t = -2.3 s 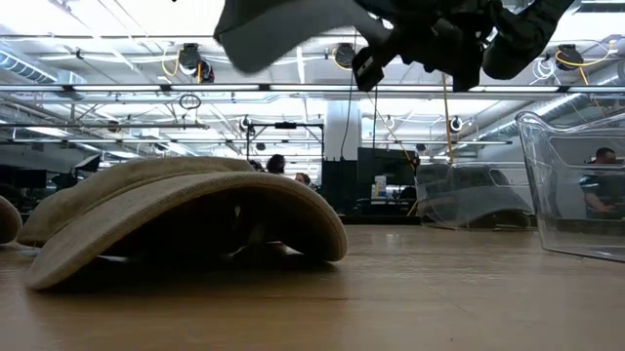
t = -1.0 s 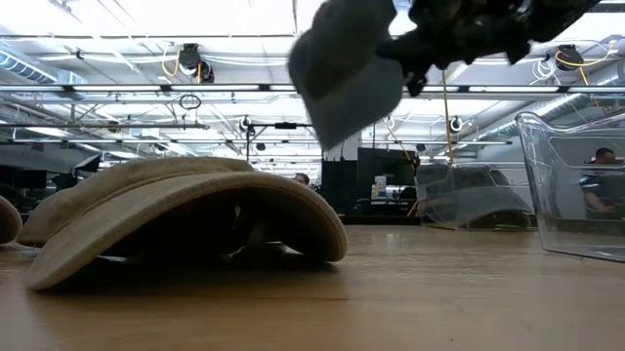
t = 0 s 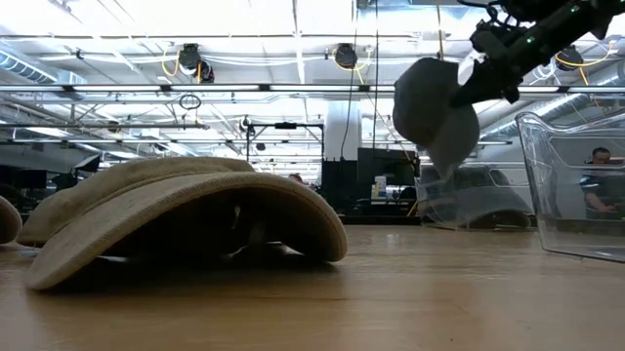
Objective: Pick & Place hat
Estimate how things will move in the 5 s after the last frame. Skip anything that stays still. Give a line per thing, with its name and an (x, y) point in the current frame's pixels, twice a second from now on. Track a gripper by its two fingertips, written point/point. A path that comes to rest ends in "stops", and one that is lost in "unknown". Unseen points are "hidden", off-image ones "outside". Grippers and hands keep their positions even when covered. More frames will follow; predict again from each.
grey baseball cap: (436, 112) (445, 119) (454, 126) (464, 133) (477, 143) (485, 150) (486, 155) (479, 153) (476, 153) (479, 164) (480, 173)
clear plastic bin: (475, 196) (482, 196) (489, 196) (494, 196) stops
grey baseball cap: (476, 199) (482, 200) (488, 201) (493, 202) (495, 203) stops
robot's right gripper: (450, 108)/(450, 108) (462, 115)/(462, 115) (479, 122)/(479, 122) (491, 131)/(491, 131) (518, 145)/(518, 145) (531, 160)/(531, 160) (526, 161)/(539, 158) (515, 137)/(530, 133) (480, 104)/(489, 101) (488, 145)/(488, 145) (496, 176)/(496, 176)

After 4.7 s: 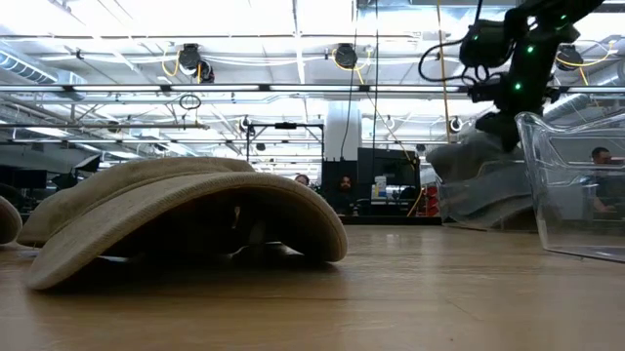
grey baseball cap: (481, 171) (480, 174) (480, 178) (478, 181) (476, 184) (479, 180) stops
robot's right gripper: (503, 150)/(504, 150) (510, 196)/(510, 196) (498, 172)/(498, 172) (495, 174)/(495, 174) (509, 215)/(509, 215) (492, 173)/(492, 173) (493, 188)/(493, 188) (494, 194)/(494, 194) (464, 137)/(464, 137) (421, 108)/(421, 108) (423, 88)/(423, 88)

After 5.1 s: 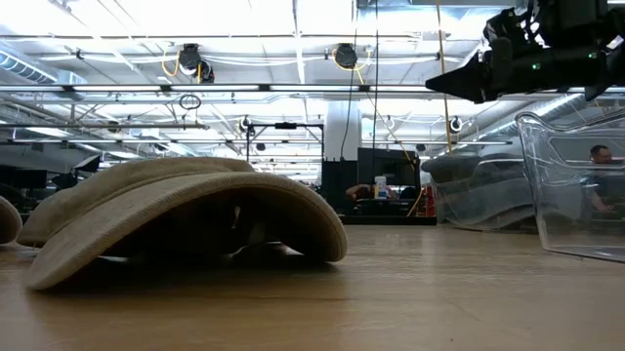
tan baseball cap: hidden hidden hidden hidden hidden hidden hidden (251, 142) (258, 117) (269, 76) (280, 34)
robot's left gripper: outside outside (178, 135)/(189, 147) (177, 184)/(186, 194) (181, 184)/(189, 196) (187, 190)/(194, 205) (181, 196)/(185, 202) (219, 175)/(220, 174) outside outside outside
robot's right gripper: (423, 89)/(423, 89) (423, 90)/(423, 90) (423, 90)/(423, 90) (423, 91)/(423, 91) (423, 91)/(423, 91) (423, 92)/(423, 92) (423, 92)/(423, 92) (423, 93)/(423, 93) (420, 79)/(420, 79) (397, 74)/(394, 80) (340, 56)/(332, 77)

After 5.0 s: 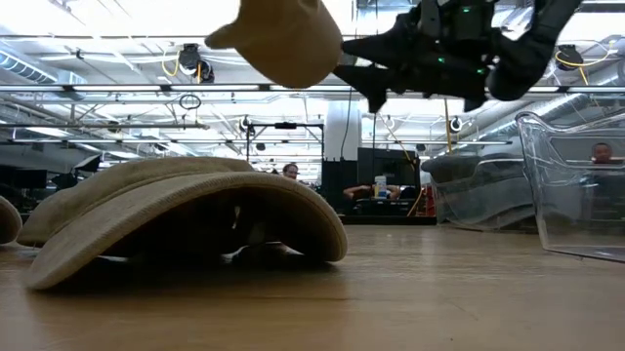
tan baseball cap: (280, 34) (279, 27) (279, 37) (284, 113) (295, 81) (311, 23) (320, 7) (321, 2) (315, 1) (298, 4) (289, 16)
robot's left gripper: outside outside outside (276, 2)/(278, 1) (247, 26)/(256, 28) (263, 45)/(277, 38) (282, 23)/(291, 9) outside outside outside (268, 4)/(267, 2)
robot's right gripper: (340, 56)/(332, 77) (317, 31)/(304, 51) (336, 16)/(336, 16) (322, 89)/(322, 89) (328, 80)/(328, 80) (348, 11)/(348, 11) outside outside outside (333, 100)/(334, 105) (358, 111)/(359, 115)

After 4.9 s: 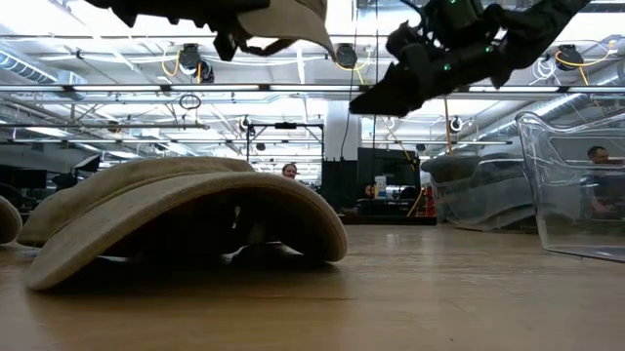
tan baseball cap: (285, 15) (304, 22) (315, 38) (316, 54) (316, 60) (313, 68) (312, 72) (322, 61) (368, 36) (507, 15) (601, 20)
robot's left gripper: (268, 5)/(268, 3) (264, 8)/(264, 6) (268, 3)/(266, 1) (272, 45)/(271, 44) (273, 50)/(272, 49) (273, 61)/(272, 59) (276, 69)/(275, 68) (279, 73)/(277, 69) outside outside outside
robot's right gripper: (349, 114)/(350, 118) (376, 81)/(375, 89) (365, 31)/(361, 45) outside (330, 16)/(321, 47) outside/(331, 28) (327, 26)/(320, 56) outside outside outside outside

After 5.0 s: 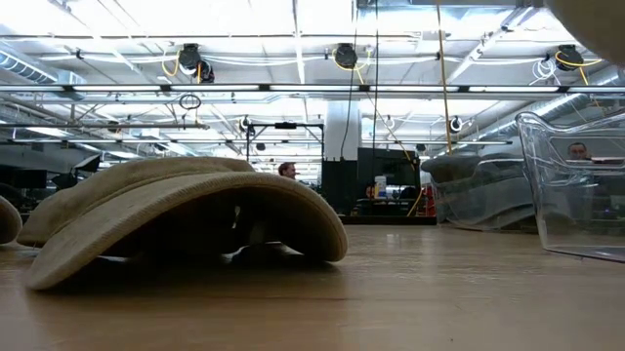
tan baseball cap: (601, 20) (613, 3) (618, 20) (618, 37) (609, 86) (604, 101) (603, 89) (605, 69) (608, 49) (609, 37) hidden

